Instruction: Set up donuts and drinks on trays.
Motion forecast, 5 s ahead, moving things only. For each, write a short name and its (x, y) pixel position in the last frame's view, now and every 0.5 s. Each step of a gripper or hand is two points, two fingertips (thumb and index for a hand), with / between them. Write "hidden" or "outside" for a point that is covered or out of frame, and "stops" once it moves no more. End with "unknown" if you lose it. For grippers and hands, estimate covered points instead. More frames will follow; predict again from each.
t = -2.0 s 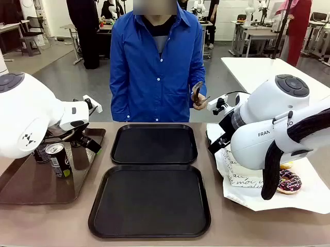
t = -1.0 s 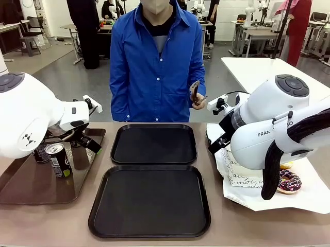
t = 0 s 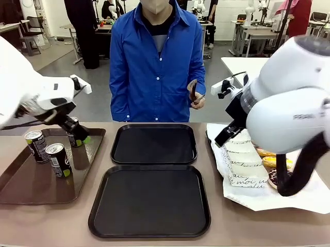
metal tongs: (195, 93) (195, 93) (195, 93) (195, 94) (195, 95) (195, 96) (195, 97) (229, 101) (263, 107) (287, 117) (284, 113)
hand on the right: (190, 96)/(195, 102) (190, 96)/(195, 102) (190, 96)/(195, 102) (190, 97)/(195, 103) (190, 98)/(195, 104) (192, 99)/(195, 105) (196, 99)/(197, 107) (232, 96)/(237, 104) (267, 100)/(273, 108) (286, 115)/(290, 124) (285, 108)/(290, 115)
robot's left gripper: (86, 141)/(69, 129) (61, 151)/(44, 137) (68, 145)/(50, 137) (47, 108)/(43, 125) (13, 111)/(15, 138) outside outside outside outside outside outside
robot's right gripper: (237, 132)/(219, 145) (259, 145)/(238, 158) (254, 143)/(233, 151) (299, 124)/(293, 105) outside outside outside stops

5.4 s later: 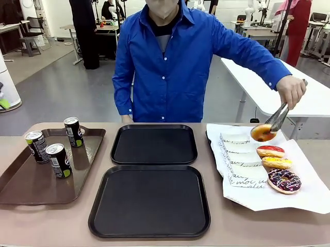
metal tongs: (283, 110) (264, 102) (251, 96) (243, 92) (226, 88) (196, 91) (172, 93) (170, 94) (192, 92) (207, 91) (205, 92)
chocolate-glazed donut: (263, 133) (259, 113) (255, 96) (247, 86) (222, 81) (179, 88) (145, 96) (143, 106) (157, 121) (171, 138) (175, 146)
white paper box with script: (236, 140) (236, 140) (235, 140) (226, 131) (191, 110) (166, 110) (145, 110) (144, 112) (159, 127) (173, 144) (176, 151)
hand on the left: (134, 126)/(130, 132) (161, 121)/(161, 126) (206, 122)/(208, 131) (216, 125)/(215, 136) (182, 103)/(181, 112) (156, 100)/(155, 109) (136, 98)/(135, 107) (137, 100)/(135, 109) (148, 116)/(149, 125) (161, 134)/(164, 143) (161, 138)/(160, 145)
hand on the right: (284, 102)/(291, 109) (260, 98)/(267, 102) (243, 95)/(249, 99) (236, 93)/(241, 99) (226, 92)/(228, 98) (198, 92)/(200, 97) (176, 91)/(177, 96) (175, 91)/(176, 96) (190, 91)/(192, 98) (200, 91)/(203, 98) (197, 91)/(200, 98)
robot's left gripper: (7, 108)/outside (47, 116)/(16, 121) (66, 138)/(39, 137) (70, 151)/(45, 151) (70, 151)/(44, 151) (70, 150)/(44, 148) (70, 157)/(45, 154) (70, 157)/(46, 153) (71, 158)/(47, 155) (66, 159)/(49, 157) (65, 159)/(50, 157)

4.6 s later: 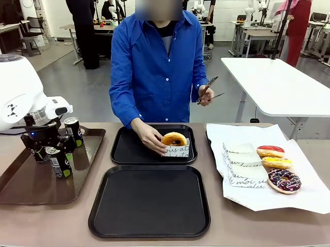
metal tongs: (209, 92) (204, 92) (192, 90) (186, 89) (194, 91) (217, 98) (241, 105) (282, 116) (293, 123) (290, 118) (281, 105)
red-glazed donut: (271, 152) (271, 152) (271, 152) (271, 152) (271, 152) (271, 152) (271, 152) (271, 152) (269, 151) (268, 145) (261, 127)
black Pepsi can: (59, 161) (58, 160) (57, 160) (48, 150) (49, 142) (60, 139) (71, 137) (101, 131) (110, 129) (116, 126) (99, 128)
hand on the left: (163, 138)/(167, 147) (161, 138)/(158, 144) (121, 125)/(118, 130) (118, 126)/(114, 132) outside outside outside (130, 128)/(127, 134) (133, 122)/(129, 128) (156, 109)/(155, 115) (183, 115)/(184, 122)
hand on the right: (201, 92)/(204, 98) (196, 91)/(199, 98) (186, 92)/(189, 98) (179, 90)/(183, 97) (188, 91)/(192, 98) (215, 95)/(221, 102) (241, 100)/(250, 106) (282, 110)/(290, 120) (291, 119)/(298, 131) (289, 112)/(295, 123) (279, 99)/(287, 107)
robot's left gripper: (64, 159)/(51, 158) (62, 159)/(54, 158) (64, 158)/(49, 157) (54, 146)/(38, 143) (53, 142)/(37, 137) (53, 143)/(37, 138) (74, 137)/(59, 131) (109, 130)/(97, 124) (119, 128)/(106, 123) (121, 128)/(108, 122) (125, 120)/(114, 116)

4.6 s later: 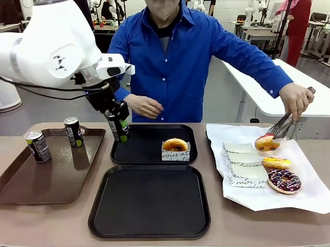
metal tongs: (289, 116) (279, 102) (269, 88) (254, 83) (237, 81) (220, 78) (203, 76) (216, 79) (214, 82) (208, 81) (195, 74)
red-glazed donut: (268, 143) (259, 123) (250, 104) (230, 102) (207, 105) (183, 108) (160, 111) (172, 169) (175, 190) (176, 202) (176, 202)
white paper box with script: (239, 151) (236, 144) (234, 136) (218, 132) (200, 129) (181, 125) (162, 122) (175, 182) (177, 199) (178, 208) (178, 208)
black Pepsi can: (118, 126) (95, 129) (72, 132) (72, 133) (77, 135) (82, 136) (87, 137) (70, 139) (57, 137) (52, 136) (55, 140)
hand on the left: (162, 107)/(161, 112) (189, 117)/(190, 125) (216, 127)/(218, 138) (206, 125)/(208, 136) (187, 120)/(189, 131) (168, 115)/(169, 125) (149, 110)/(150, 119) (157, 156)/(158, 171) (153, 142)/(151, 151) (144, 131)/(140, 137) (125, 126)/(122, 131)
hand on the right: (288, 110)/(295, 120) (277, 96)/(285, 104) (265, 83)/(275, 88) (250, 80)/(259, 85) (234, 80)/(241, 86) (218, 80)/(223, 87) (202, 80)/(205, 87) (210, 82)/(214, 87) (208, 83)/(212, 88) (202, 82)/(206, 88) (190, 78)/(194, 84)
robot's left gripper: (124, 125)/(112, 120) (117, 121)/(106, 116) (73, 131)/(61, 125) (75, 135)/(63, 128) (75, 134)/(63, 128) (75, 134)/(63, 128) (92, 135)/(81, 130) (71, 137)/(61, 130) (71, 137)/(61, 130) (71, 137)/(61, 130) (49, 137)/(40, 128)

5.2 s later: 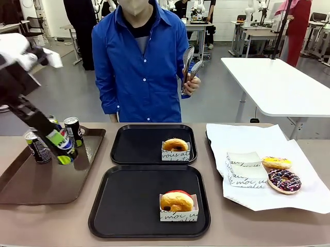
metal tongs: (190, 71) (195, 73) (203, 76) (243, 94) (282, 113) (295, 134) (297, 134) (289, 129) (268, 120) (246, 112) (238, 108)
yellow-glazed donut: (277, 163) (277, 163) (277, 163) (277, 163) (277, 163) (276, 163) (276, 161) (272, 150) (263, 131) (251, 114) (246, 107)
black Pepsi can: (57, 142) (90, 133) (119, 125) (125, 131) (130, 137) (129, 142) stops
hand on the left: (118, 123)/(115, 129) outside outside outside outside outside outside outside outside (167, 110)/(166, 115) (214, 132)/(209, 138)
hand on the right: (186, 76)/(189, 82) (191, 78)/(195, 84) (197, 80)/(202, 85) (242, 90)/(251, 97) (283, 104)/(295, 112) (294, 126)/(302, 138) (296, 126)/(303, 138) (285, 122)/(295, 129) (261, 117)/(272, 118) (240, 110)/(248, 110) (232, 106)/(239, 107)
robot's left gripper: (57, 140)/(48, 132) (76, 141)/(67, 134) (126, 122)/(115, 118) (133, 130)/(122, 126) (137, 138)/(126, 134) (136, 141)/(125, 137) (138, 143)/(122, 137) (139, 138)/(122, 130) (130, 138)/(110, 129) stops

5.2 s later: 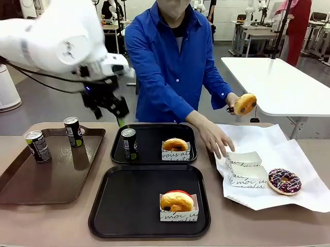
metal tongs: (237, 107) (235, 107) (216, 99) (195, 94) (184, 95) (195, 84) (204, 80) (210, 83) (209, 83) (205, 84) (203, 85)
yellow-glazed donut: (245, 104) (243, 102) (215, 91) (182, 89) (160, 98) (156, 106) (161, 116) (171, 126) (175, 130) stops
white paper box with script: (243, 162) (236, 157) (193, 123) (160, 110) (156, 111) (157, 114) (163, 122) (172, 131) (175, 134) stops
hand on the left: (234, 149)/(226, 156) (225, 146)/(224, 159) (182, 113)/(182, 123) (151, 100)/(150, 108) (146, 98)/(146, 107) (147, 103)/(147, 111) (152, 111)/(153, 120) (160, 121)/(161, 131) (154, 109)/(153, 114) (127, 120)/(125, 125) (117, 125)/(114, 131)
hand on the right: (230, 105)/(237, 106) (229, 104)/(235, 105) (215, 96)/(219, 102) (199, 92)/(201, 100) (189, 91)/(189, 97) (197, 87)/(198, 94) (204, 85)/(206, 93) (207, 86)/(210, 93) (203, 87)/(206, 93) (196, 88)/(199, 94) (192, 89)/(197, 95)
robot's left gripper: (118, 122)/(97, 115) (63, 110)/(37, 109) (45, 121)/(19, 120) (43, 122)/(16, 121) (43, 123)/(16, 122) (41, 127)/(16, 125) (46, 132)/(23, 131) (45, 138)/(21, 136) (48, 145)/(25, 143) (44, 147)/(33, 146) (42, 146)/(35, 145)

